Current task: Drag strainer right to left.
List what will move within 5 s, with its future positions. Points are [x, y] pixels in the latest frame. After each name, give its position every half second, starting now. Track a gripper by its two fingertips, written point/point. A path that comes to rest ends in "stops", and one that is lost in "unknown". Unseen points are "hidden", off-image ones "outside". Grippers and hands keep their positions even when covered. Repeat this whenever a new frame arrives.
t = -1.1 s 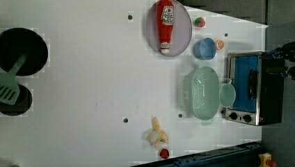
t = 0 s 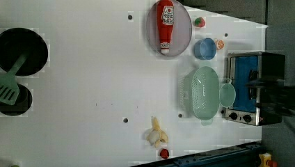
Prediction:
green oval strainer: [201, 94] [201, 94] [199, 94] [192, 94] [184, 93] [175, 92] [166, 92] [155, 90] [143, 85] [132, 84] [121, 84]
black robot gripper: [245, 83]/[254, 105] [216, 79]/[222, 98] [190, 75]/[194, 94] [178, 77]/[181, 96] [170, 78]/[172, 97] [162, 78]/[163, 99] [152, 78]/[153, 100] [138, 75]/[139, 98] [127, 69]/[128, 93] [115, 69]/[116, 94] [103, 68]/[105, 94]

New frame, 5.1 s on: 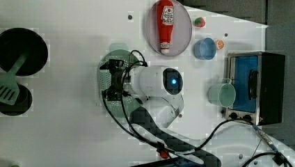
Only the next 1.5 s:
black robot gripper: [100, 68]/[102, 94] [106, 82]/[109, 106] [156, 82]/[164, 109] [209, 73]/[221, 101]

